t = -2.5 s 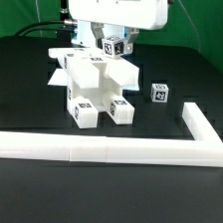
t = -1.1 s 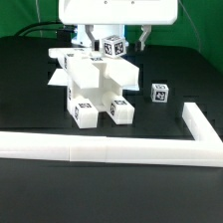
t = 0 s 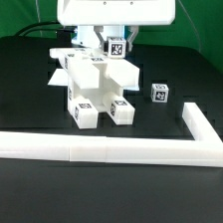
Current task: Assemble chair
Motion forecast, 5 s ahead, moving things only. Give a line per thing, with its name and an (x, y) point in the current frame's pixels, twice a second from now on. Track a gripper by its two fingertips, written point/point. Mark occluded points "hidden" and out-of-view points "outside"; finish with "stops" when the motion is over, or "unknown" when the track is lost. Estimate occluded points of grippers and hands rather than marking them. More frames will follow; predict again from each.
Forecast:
white cube nut with tags: (116, 47) (116, 48) (116, 49) (117, 49) (119, 49) (120, 49) (120, 49) (120, 49) (121, 49) stops
white toy chair: (96, 84) (96, 84) (97, 85) (98, 85) (99, 85) (99, 85) (99, 85) (99, 85) (99, 85) (100, 85) (101, 85)
gripper: (108, 51)/(123, 51) (109, 52)/(124, 52) (110, 52)/(123, 53) (113, 51)/(123, 53) (109, 50)/(129, 54) (104, 50)/(135, 53) (103, 51)/(140, 52) (104, 52)/(139, 52) (113, 52)/(127, 52) stops

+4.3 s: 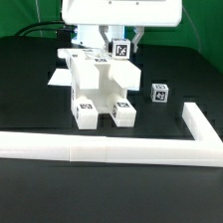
white cube nut with tags: (121, 49) (122, 50) (123, 50) (123, 50) (124, 50) (124, 50) (124, 50) (124, 50) (124, 50) (126, 51) (127, 51)
white toy chair: (99, 85) (101, 85) (102, 86) (103, 86) (103, 86) (103, 86) (103, 86) (103, 86) (103, 86) (105, 86) (106, 86)
gripper: (113, 52)/(127, 52) (113, 52)/(127, 53) (116, 52)/(129, 54) (110, 52)/(137, 55) (107, 52)/(141, 55) (107, 52)/(144, 53) (112, 51)/(148, 51) (112, 52)/(148, 51) (111, 54)/(143, 50) (118, 53)/(131, 51) (117, 53)/(132, 52)

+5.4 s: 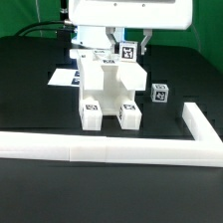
gripper: (120, 53)/(136, 54) (121, 53)/(136, 55) (123, 53)/(135, 56) (124, 53)/(134, 56) (115, 52)/(145, 57) (112, 54)/(149, 56) (112, 55)/(149, 55) (122, 55)/(136, 54) (122, 55)/(136, 54) (119, 58)/(135, 58) (120, 57)/(135, 58)

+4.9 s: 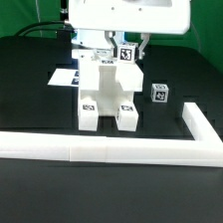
white toy chair: (107, 87) (107, 88) (108, 88) (108, 88) (108, 88) (108, 88) (108, 88) (107, 88) (107, 88) (106, 89) (102, 89)
gripper: (119, 57)/(135, 58) (121, 57)/(134, 59) (123, 57)/(133, 59) (117, 55)/(142, 60) (115, 55)/(150, 58) (114, 56)/(150, 57) (113, 58)/(148, 56) (123, 57)/(138, 57) (121, 57)/(136, 58) (121, 58)/(135, 59) (118, 58)/(131, 59)

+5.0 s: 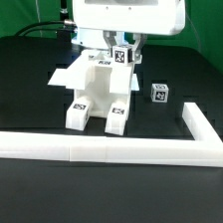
gripper: (118, 58)/(131, 59) (116, 58)/(132, 60) (109, 58)/(143, 61) (108, 58)/(146, 60) (107, 59)/(144, 59) (111, 59)/(138, 59) (117, 59)/(132, 59) (117, 59)/(132, 59) (117, 59)/(132, 60) (118, 58)/(132, 60) (120, 58)/(131, 60)

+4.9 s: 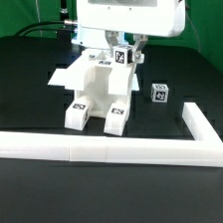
white cube nut with tags: (125, 56) (125, 56) (126, 56) (126, 56) (126, 56) (126, 56) (125, 56) (123, 56) (119, 55) (117, 54) (116, 54)
gripper: (119, 58)/(131, 60) (119, 58)/(134, 61) (109, 57)/(142, 61) (107, 58)/(144, 60) (106, 59)/(143, 59) (109, 59)/(137, 59) (116, 59)/(131, 59) (115, 59)/(131, 59) (113, 57)/(128, 59) (113, 57)/(126, 59) (109, 56)/(130, 59)

